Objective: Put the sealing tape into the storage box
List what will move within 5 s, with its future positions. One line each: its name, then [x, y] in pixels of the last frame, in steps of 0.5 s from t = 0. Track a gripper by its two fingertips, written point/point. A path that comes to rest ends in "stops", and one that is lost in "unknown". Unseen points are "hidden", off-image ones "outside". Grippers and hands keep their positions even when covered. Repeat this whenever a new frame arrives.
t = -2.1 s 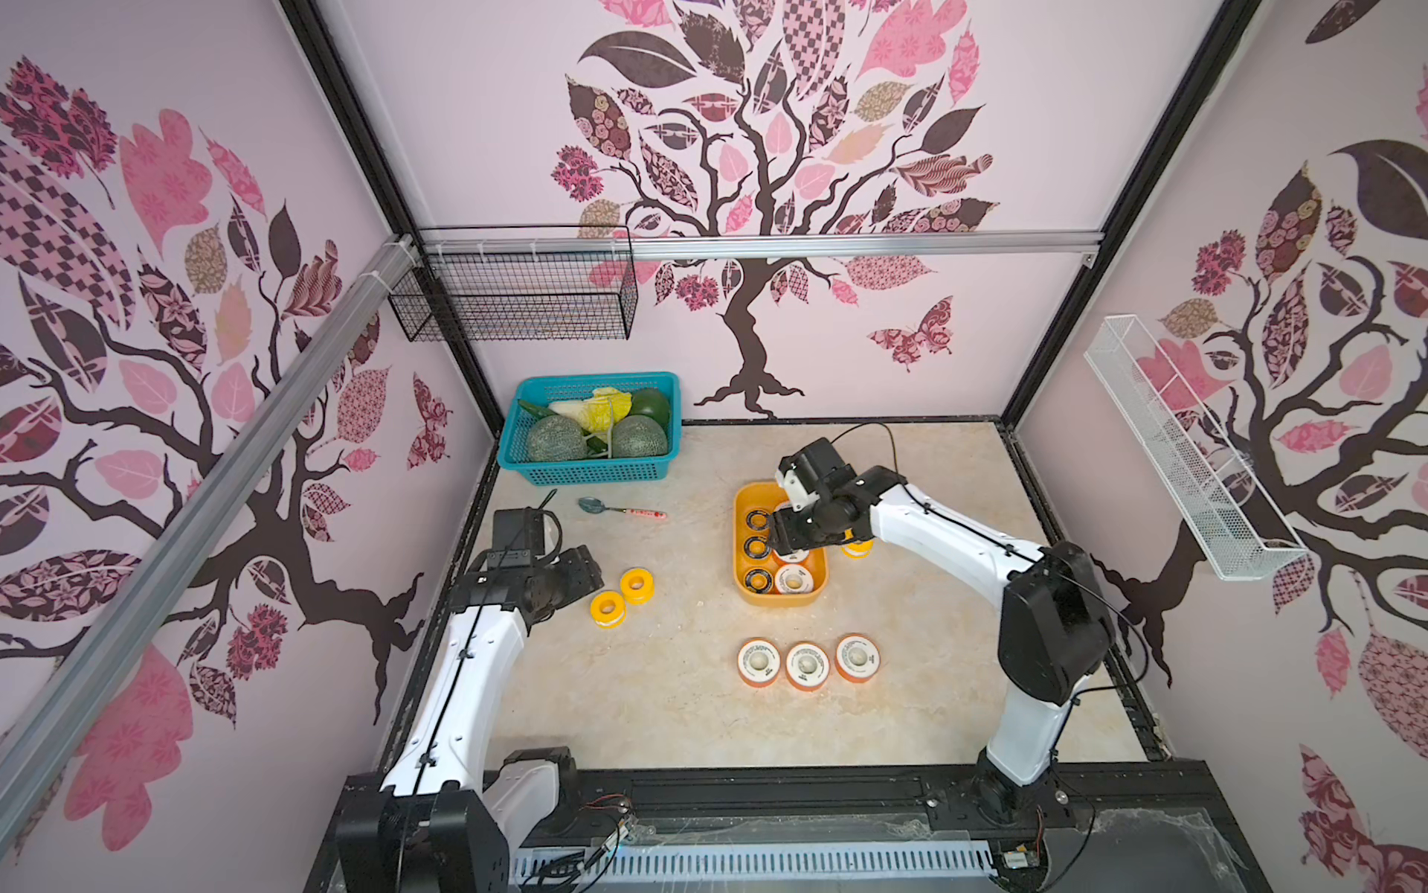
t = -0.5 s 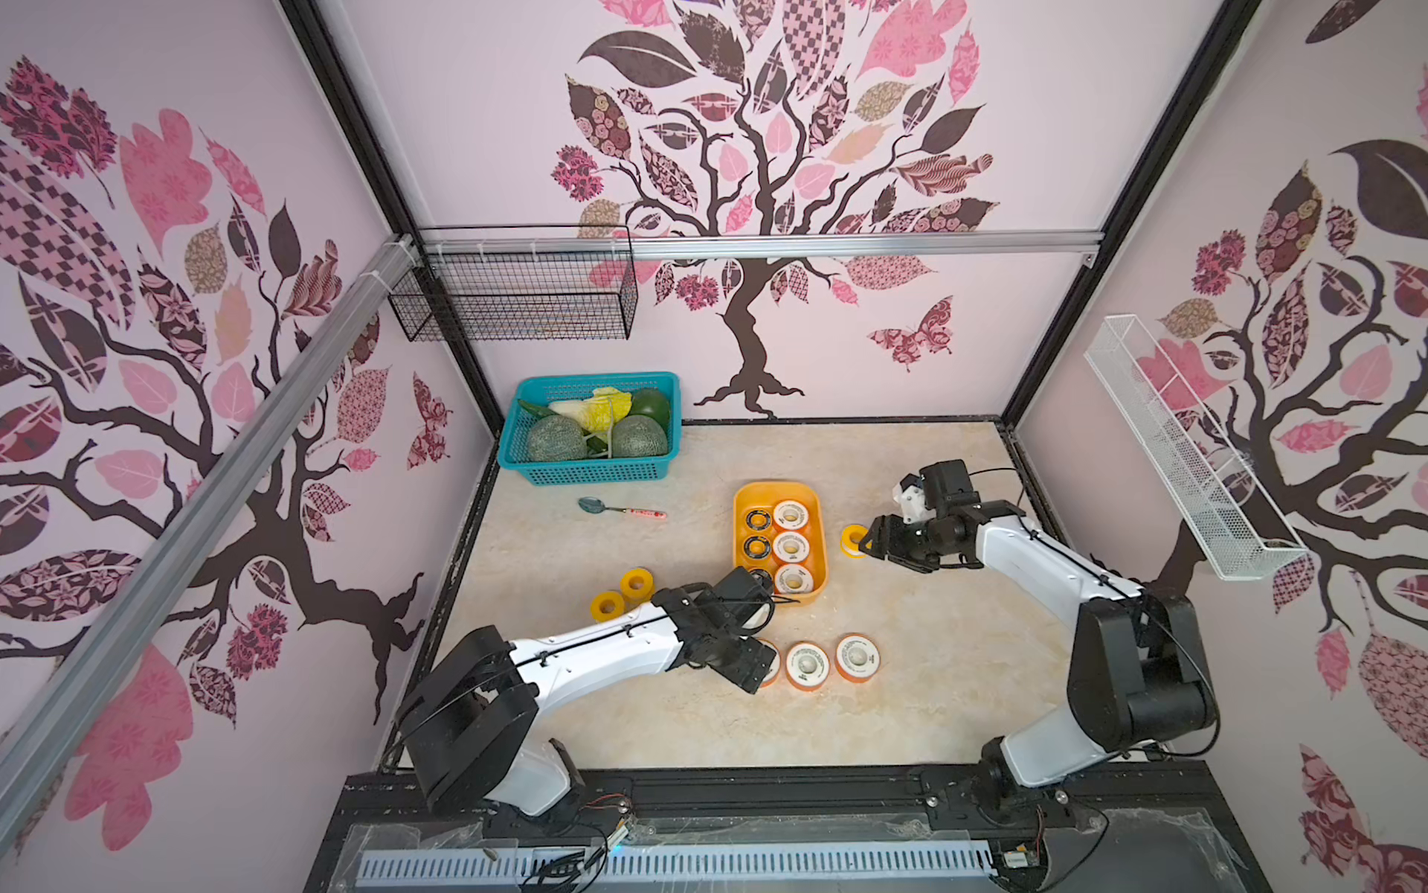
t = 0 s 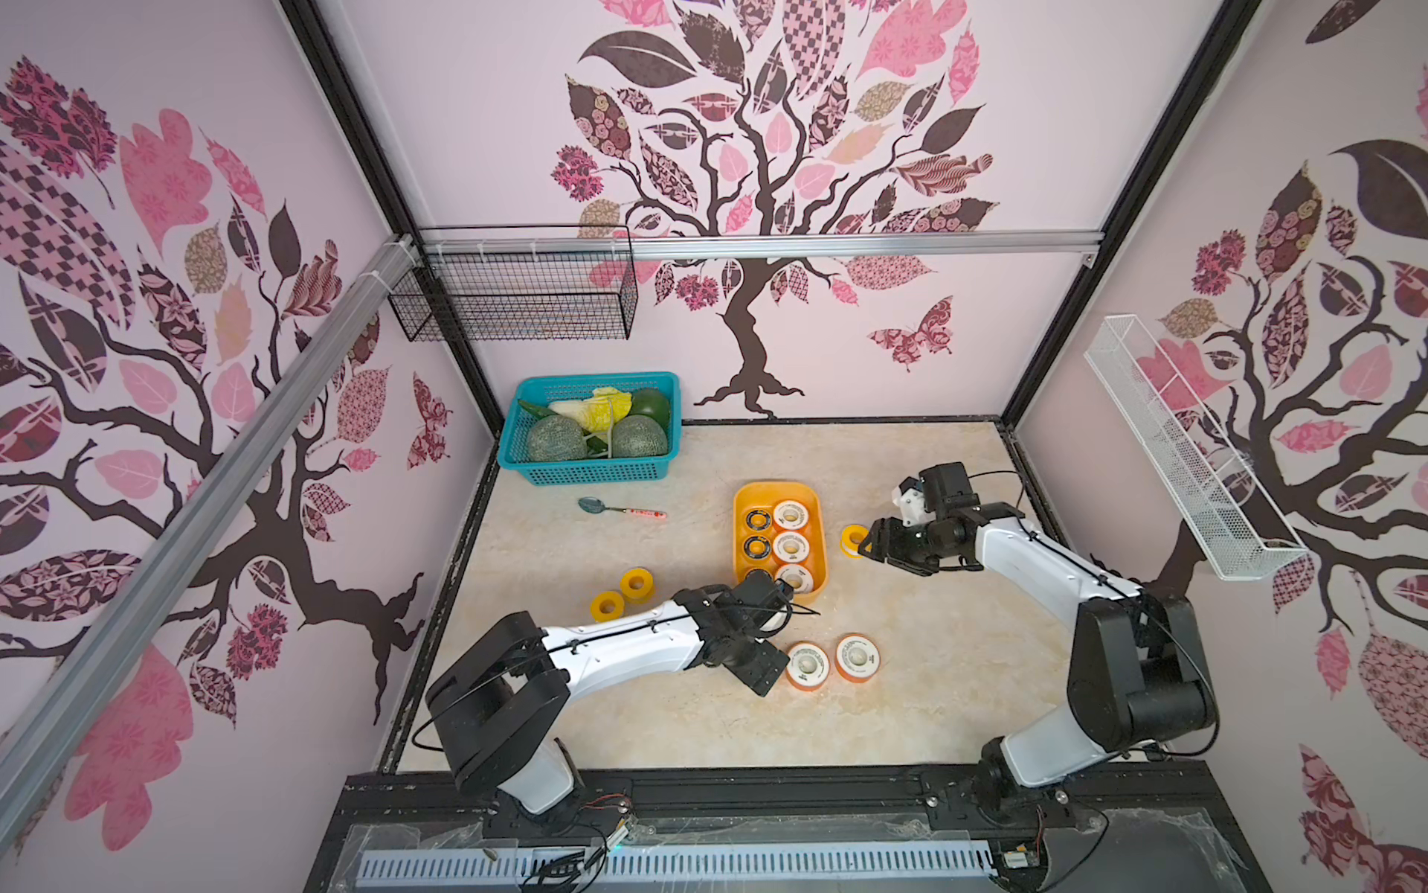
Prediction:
robot's left gripper: [738, 643]/[777, 676] [740, 645]/[777, 681] [741, 648]/[774, 681] [742, 649]/[771, 679] [739, 634]/[770, 663] [722, 604]/[757, 627] [710, 577]/[748, 594] [707, 542]/[746, 554] [723, 522]/[761, 534] [736, 517]/[773, 529] [746, 513]/[781, 524]
robot's right gripper: [860, 550]/[888, 560] [859, 550]/[888, 560] [859, 551]/[888, 560] [859, 551]/[887, 561] [858, 552]/[886, 562] [850, 551]/[871, 559] [825, 526]/[839, 531] [813, 531]/[821, 533] [812, 535]/[814, 535] [804, 542]/[807, 544] [803, 543]/[808, 545]

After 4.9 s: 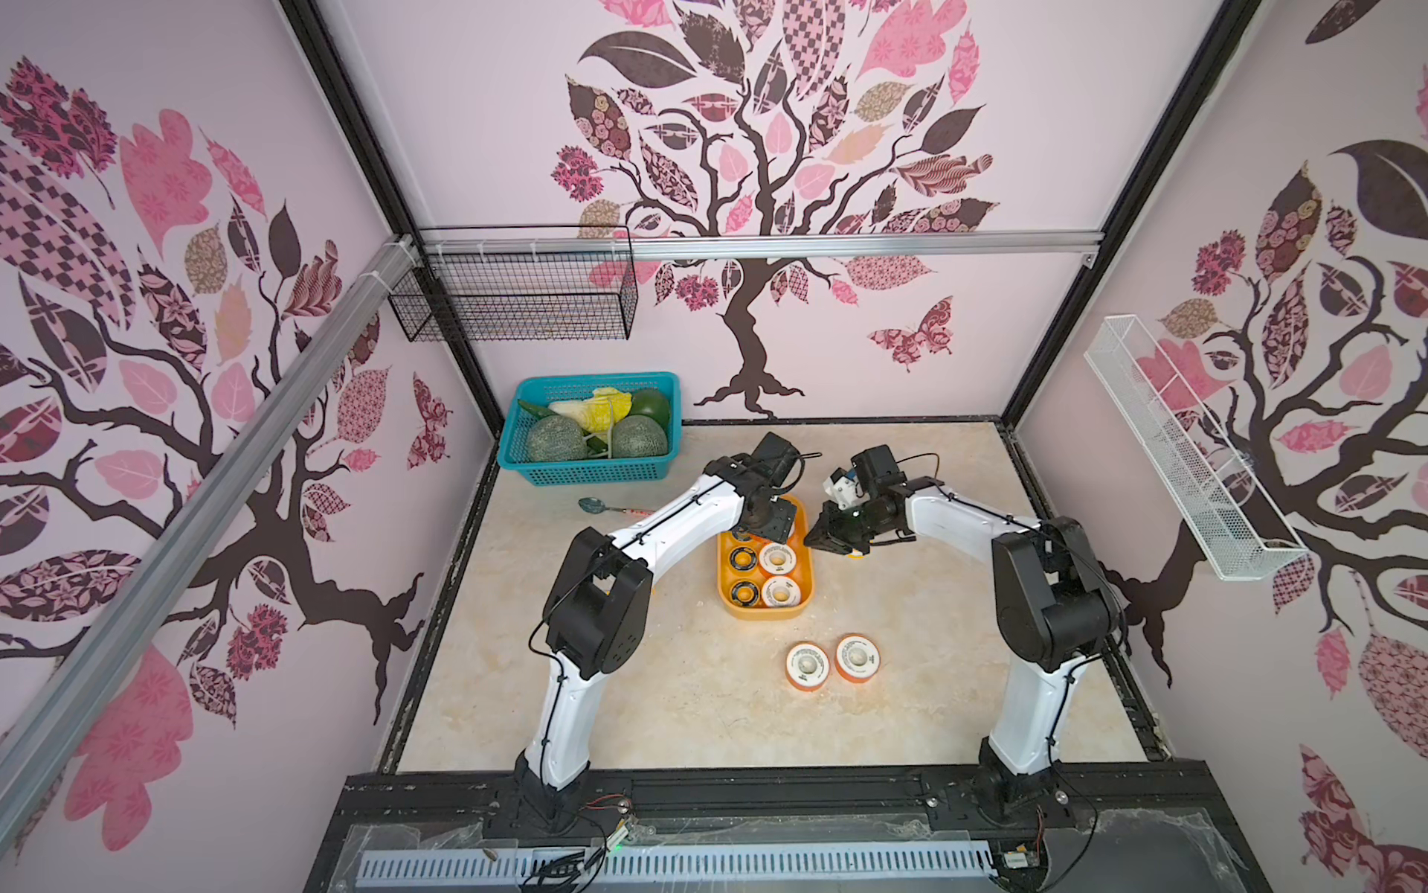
robot's left gripper: [744, 515]/[780, 526] [751, 512]/[786, 523] [755, 512]/[789, 523] [756, 514]/[790, 525] [759, 513]/[793, 523] [756, 511]/[795, 523] [756, 495]/[797, 507] [701, 502]/[746, 511] [636, 540]/[685, 542] [616, 536]/[669, 535] [614, 537]/[667, 536]
robot's right gripper: [804, 543]/[808, 545] [801, 547]/[807, 549] [802, 547]/[807, 549] [802, 547]/[807, 550] [802, 549]/[807, 551] [803, 550]/[808, 553] [805, 543]/[819, 548] [819, 545]/[840, 550] [832, 590]/[859, 589] [802, 643]/[847, 621] [788, 676]/[828, 643]

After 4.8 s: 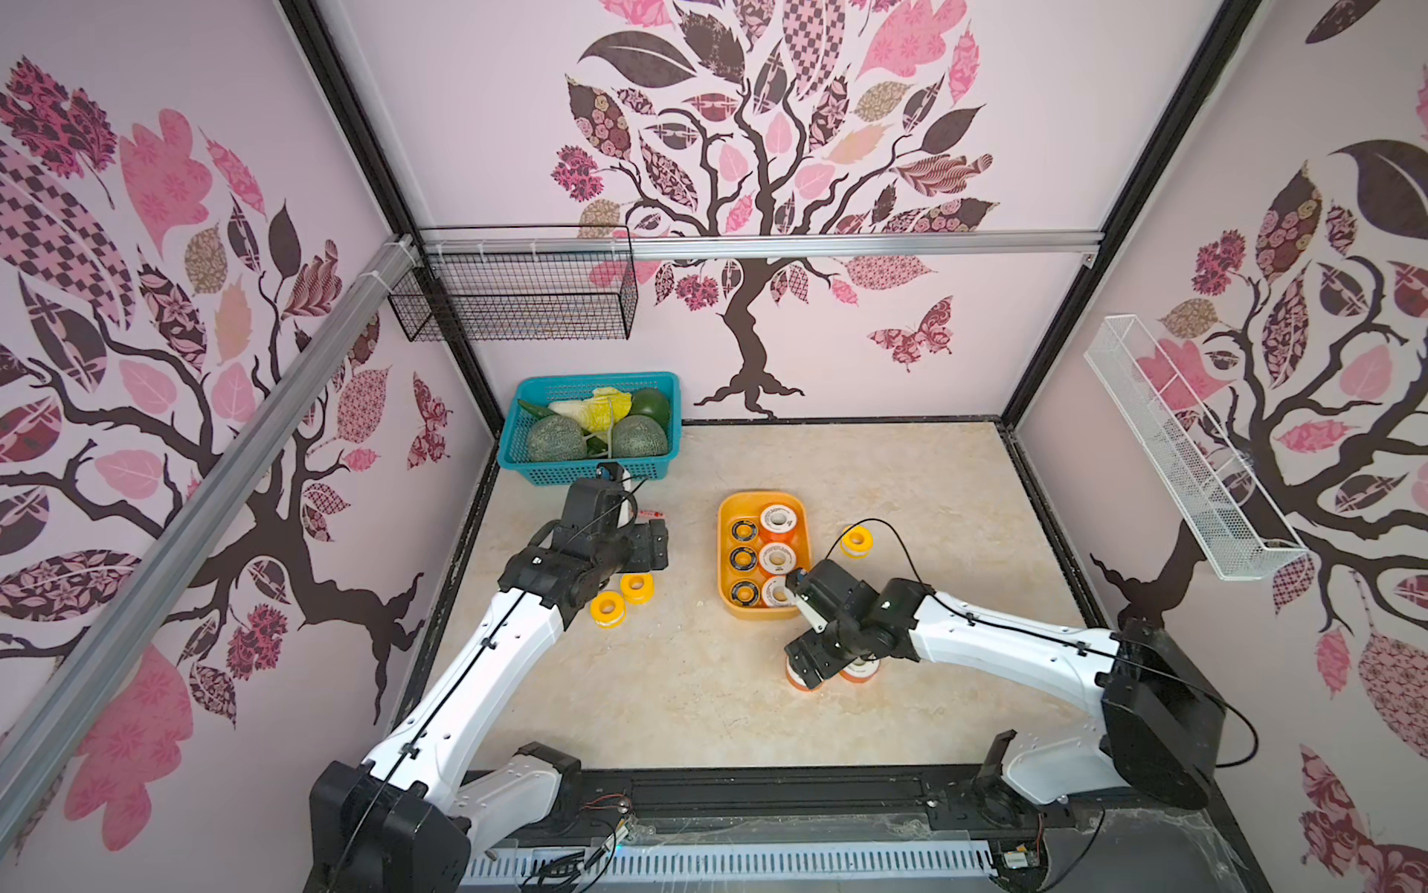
white and orange tape roll: [806, 665] hidden hidden hidden hidden [783, 556] stops
robot's right gripper: [793, 666]/[835, 637] [787, 680]/[825, 647] [792, 683]/[824, 654] [795, 678]/[826, 651] [790, 621]/[824, 604] [765, 560]/[798, 550] stops

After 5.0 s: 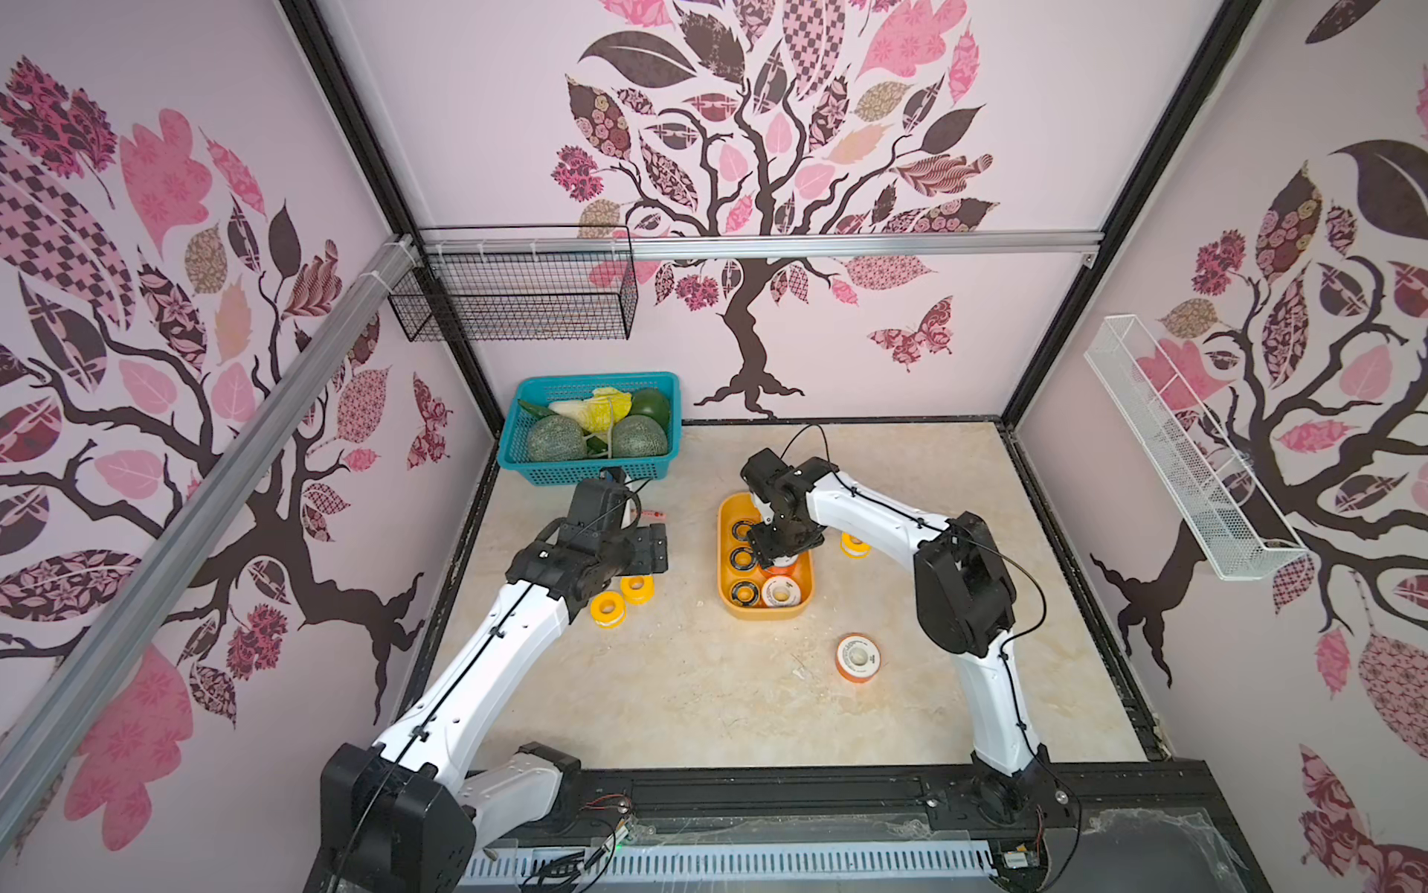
robot's left gripper: [614, 543]/[665, 541] [614, 543]/[665, 541] [614, 544]/[665, 542] [614, 546]/[665, 544] [616, 549]/[667, 548] [666, 555]/[700, 549] [704, 554]/[723, 549] [709, 552]/[725, 549] stops
robot's right gripper: [762, 560]/[796, 546] [761, 560]/[798, 544] [758, 554]/[796, 540] [781, 525]/[821, 519] [824, 554]/[866, 552] [850, 617]/[895, 614] [847, 652]/[896, 647] [839, 657]/[887, 650] [835, 659]/[883, 651] stops

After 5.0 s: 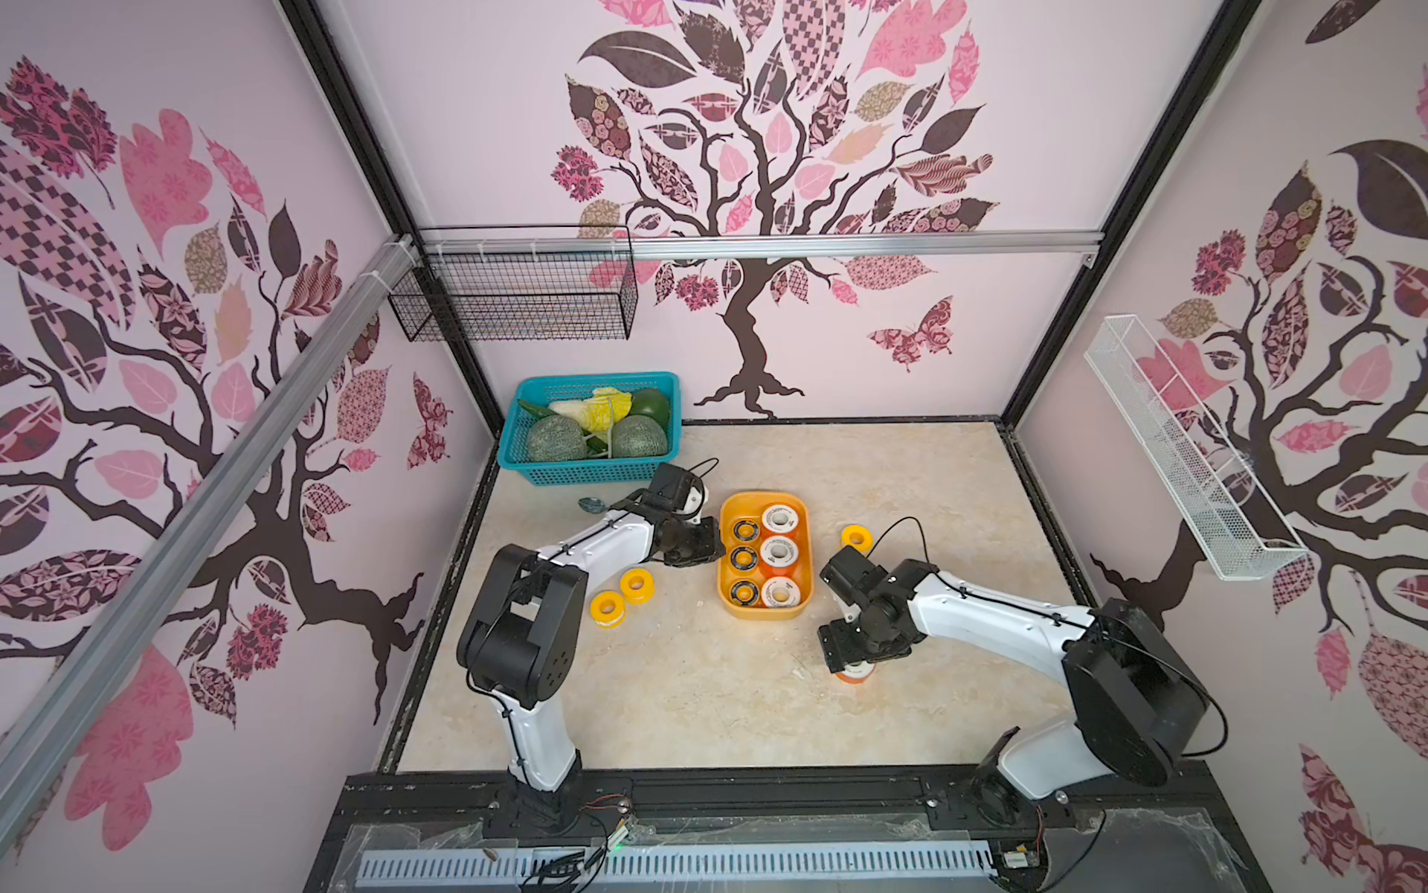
white and orange tape roll: [852, 659] [855, 659] [855, 656] [849, 623] [815, 590] [783, 576] [779, 583] stops
robot's right gripper: [828, 663]/[873, 653] [832, 661]/[874, 652] [833, 660]/[875, 652] [832, 624]/[873, 621] [792, 582]/[828, 581] [757, 569]/[794, 562] [759, 582]/[796, 570] [763, 589]/[800, 574] stops

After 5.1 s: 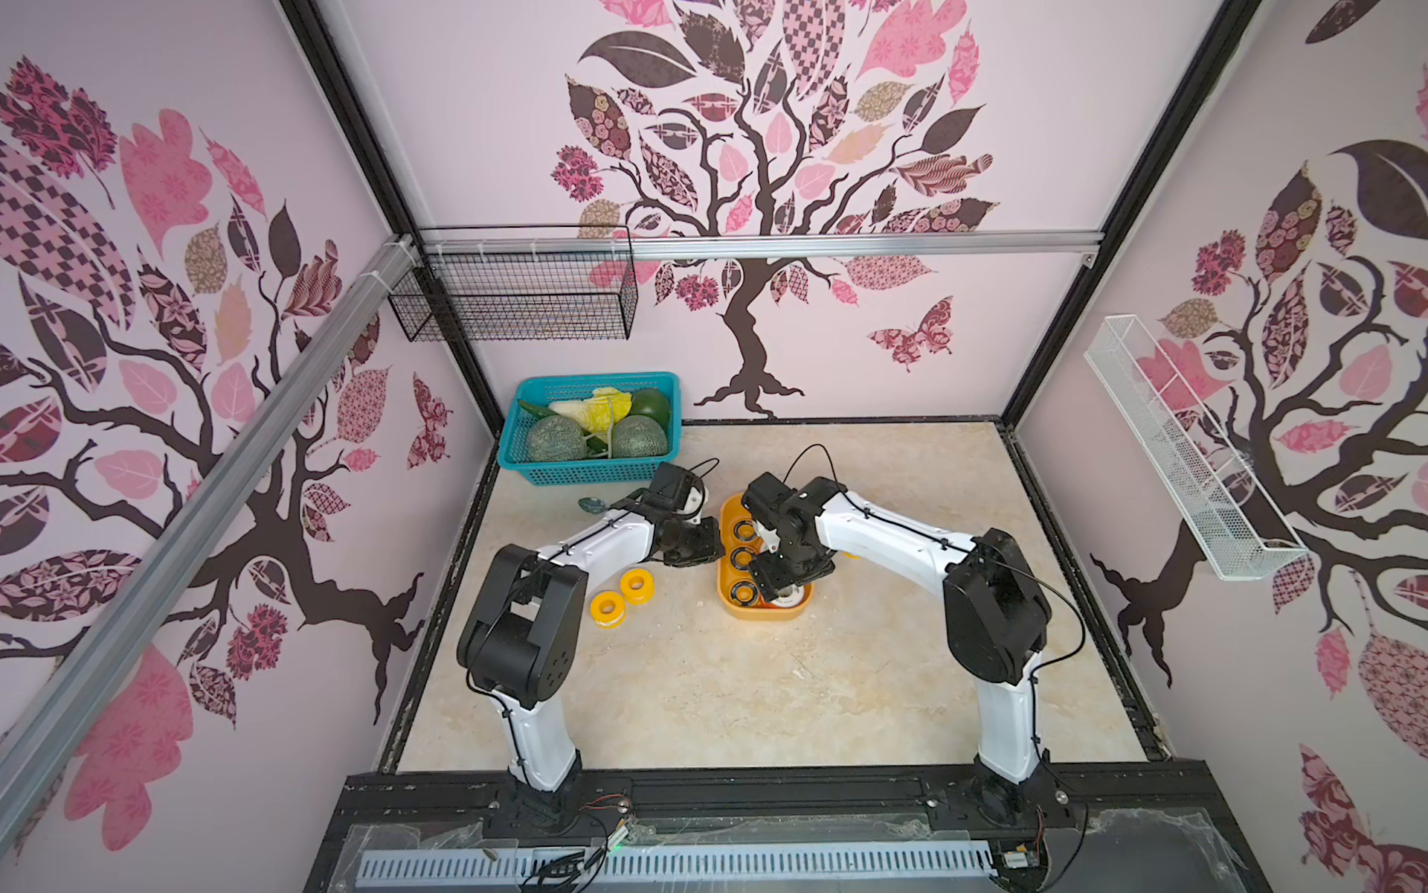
robot's left gripper: [718, 553]/[724, 552] [720, 554]/[725, 553] [717, 554]/[732, 551] [694, 536]/[721, 532] [621, 564]/[660, 557] [608, 578]/[656, 569] [615, 584]/[660, 577] [618, 582]/[660, 576] stops
robot's right gripper: [765, 594]/[805, 576] [768, 582]/[809, 564] [793, 553]/[836, 545] [821, 549]/[861, 551] [817, 555]/[853, 559] [815, 562]/[851, 565] stops

